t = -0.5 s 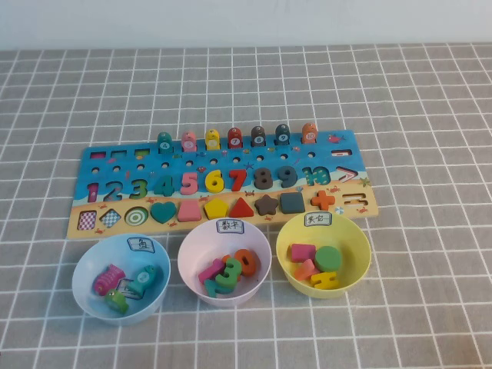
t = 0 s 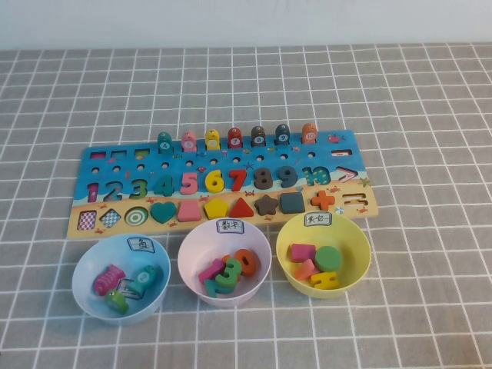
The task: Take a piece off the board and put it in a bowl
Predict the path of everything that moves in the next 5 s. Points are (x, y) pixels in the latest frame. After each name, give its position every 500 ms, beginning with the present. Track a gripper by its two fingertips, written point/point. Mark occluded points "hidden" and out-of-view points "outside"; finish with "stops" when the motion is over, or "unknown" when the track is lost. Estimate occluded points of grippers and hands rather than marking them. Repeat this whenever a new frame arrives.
robot's right gripper: outside outside outside outside outside (454, 227)/(454, 227) (348, 186)/(348, 186) (293, 143)/(314, 142) (290, 124)/(313, 122) (296, 127)/(318, 125) (300, 128)/(323, 125)

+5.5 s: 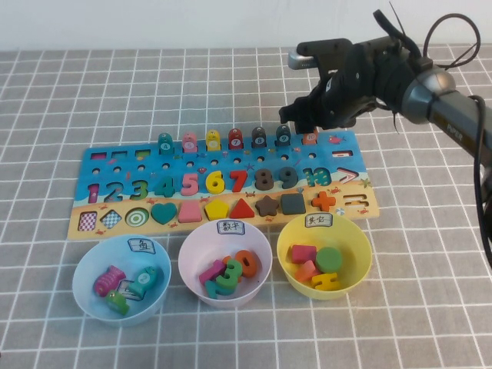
orange fish piece numbered 10: (309, 133) (310, 139) (311, 141) (311, 141) (310, 138) (311, 132) (322, 115) (322, 120) hidden hidden hidden
robot's right gripper: (299, 126)/(321, 124) (297, 131)/(319, 129) (298, 131)/(318, 129) (301, 131)/(316, 128) (302, 126)/(314, 124) (303, 123)/(315, 122) (311, 111)/(324, 109) (309, 111)/(324, 108) (254, 177)/(270, 172) (185, 234)/(201, 225) (144, 255)/(159, 246)

